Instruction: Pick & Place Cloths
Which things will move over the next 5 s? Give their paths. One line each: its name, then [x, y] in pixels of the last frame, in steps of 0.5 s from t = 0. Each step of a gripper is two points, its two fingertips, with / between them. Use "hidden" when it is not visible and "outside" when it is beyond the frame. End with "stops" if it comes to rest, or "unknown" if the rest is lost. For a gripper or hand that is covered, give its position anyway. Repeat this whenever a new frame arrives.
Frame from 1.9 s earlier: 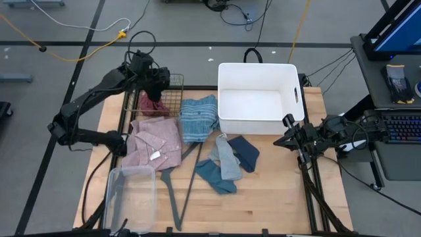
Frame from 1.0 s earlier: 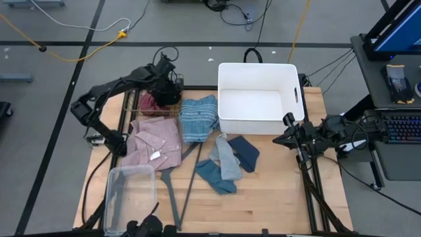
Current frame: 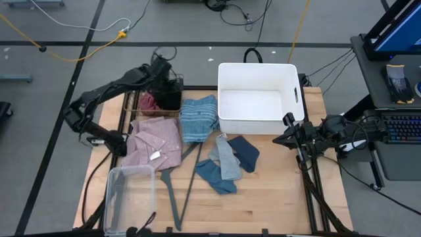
robot's left gripper: [171, 88]/[178, 88] [172, 89]/[177, 90] [180, 108]/[182, 110] [188, 118]/[188, 118] [182, 120]/[182, 120] [172, 126]/[172, 126] [166, 129]/[166, 130] [166, 133]/[166, 134] stops
robot's right gripper: [273, 141]/[273, 141] [273, 141]/[273, 141] [273, 141]/[273, 141] [273, 141]/[273, 141] [269, 142]/[269, 141] [256, 150]/[256, 150] [243, 160]/[243, 159] [231, 163]/[231, 163] [236, 164]/[236, 163] [233, 165]/[237, 159] [231, 162]/[236, 156]

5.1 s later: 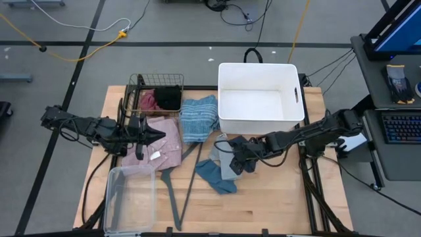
light blue-grey socks: [226, 159] [226, 159] [226, 159] [227, 159] [226, 158] [226, 158] [230, 158] [235, 158] [236, 155] [237, 147] [237, 140]
robot's left gripper: [166, 134]/[166, 135] [166, 134]/[166, 135] [166, 134]/[166, 135] [166, 134]/[166, 135] [166, 134]/[166, 135] [166, 135]/[166, 136] [168, 141]/[168, 142] [185, 153]/[185, 154] [201, 155]/[199, 157] [218, 158]/[215, 161] [221, 159]/[218, 159]
robot's right gripper: [232, 162]/[237, 156] [230, 164]/[235, 159] [231, 163]/[236, 158] [234, 162]/[239, 157] [231, 161]/[231, 161] [229, 156]/[229, 156] [237, 148]/[237, 148] [244, 151]/[244, 151] [246, 147]/[246, 147] [251, 142]/[251, 142] [250, 133]/[250, 133]

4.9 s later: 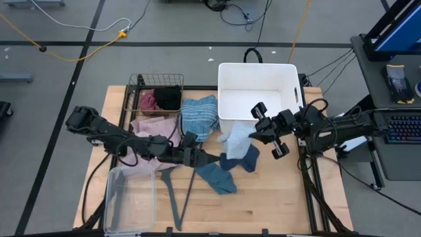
light blue-grey socks: [237, 140] [235, 140] [229, 141] [222, 144] [221, 147] [222, 151] [224, 154] [220, 154] [203, 157] [181, 163] [164, 167]
robot's left gripper: [221, 160]/[218, 160] [222, 150]/[218, 148] [223, 144]/[220, 141] [224, 138]/[219, 135] [224, 139]/[220, 137] [225, 143]/[224, 142] [235, 148]/[235, 147] [232, 150]/[232, 150] [211, 129]/[211, 130] [188, 152]/[188, 152] [157, 185]/[157, 185]
robot's right gripper: [250, 134]/[250, 134] [243, 135]/[243, 135] [240, 136]/[240, 136] [229, 147]/[229, 147] [227, 150]/[227, 150] [226, 150]/[226, 150] [226, 155]/[226, 155] [230, 162]/[228, 159] [232, 171]/[228, 165] stops

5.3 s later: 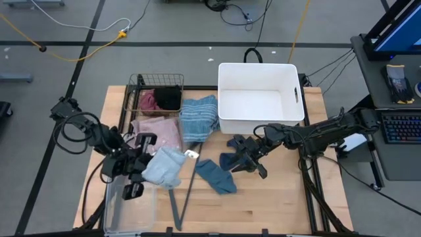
light blue-grey socks: [164, 167] [166, 111] [152, 87] [151, 79] [154, 86] [154, 91] [155, 91] [156, 91] [154, 92] stops
robot's left gripper: [160, 181]/[159, 182] [172, 102]/[172, 103] [158, 74]/[158, 74] [164, 69]/[164, 69] [164, 77]/[165, 77] [166, 90]/[166, 90] [172, 83]/[172, 83] [161, 88]/[161, 88] [159, 87]/[159, 87] [157, 84]/[160, 89] [152, 80]/[157, 88]
robot's right gripper: [231, 170]/[227, 164] [231, 170]/[227, 164] [231, 170]/[227, 164] [231, 170]/[227, 164] [228, 165]/[225, 159] [227, 164]/[224, 158] [226, 159]/[223, 153] stops

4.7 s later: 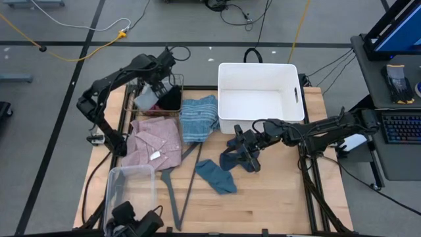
robot's left gripper: [151, 78]/[155, 85] [159, 86]/[165, 94] [181, 100]/[187, 108] [199, 127]/[200, 131] [199, 148]/[199, 148] [187, 148]/[187, 148] [181, 144]/[181, 144] stops
robot's right gripper: [226, 159]/[223, 153] [226, 158]/[223, 152] [226, 158]/[223, 152] [233, 177]/[229, 170] [240, 189]/[238, 185] [243, 181]/[243, 181] [246, 169]/[246, 169] [245, 165]/[245, 162] [245, 168]/[247, 160] [246, 164]/[248, 157] [247, 162]/[250, 156]

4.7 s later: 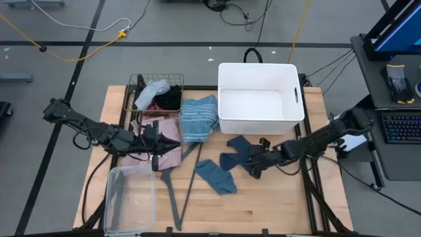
navy blue socks: [240, 154] [238, 156] [236, 159] [235, 163] [234, 172] [234, 169] [235, 164] [229, 159] [216, 151] [211, 140] [203, 137]
robot's left gripper: [181, 144]/[181, 145] [181, 144]/[181, 145] [181, 144]/[181, 145] [180, 135]/[180, 136] [180, 134]/[180, 135] [180, 134]/[180, 135] [180, 134]/[180, 135] [180, 134]/[180, 135] [185, 136]/[185, 140] [195, 135]/[195, 147] [197, 135]/[197, 148]
robot's right gripper: [246, 162]/[248, 155] [248, 162]/[251, 157] [247, 164]/[247, 164] [235, 163]/[235, 163] [238, 173]/[237, 173] [257, 178]/[257, 178] [255, 174]/[254, 174] [239, 163]/[239, 162] [226, 153]/[226, 153] [220, 143]/[220, 143] [208, 136]/[208, 136]

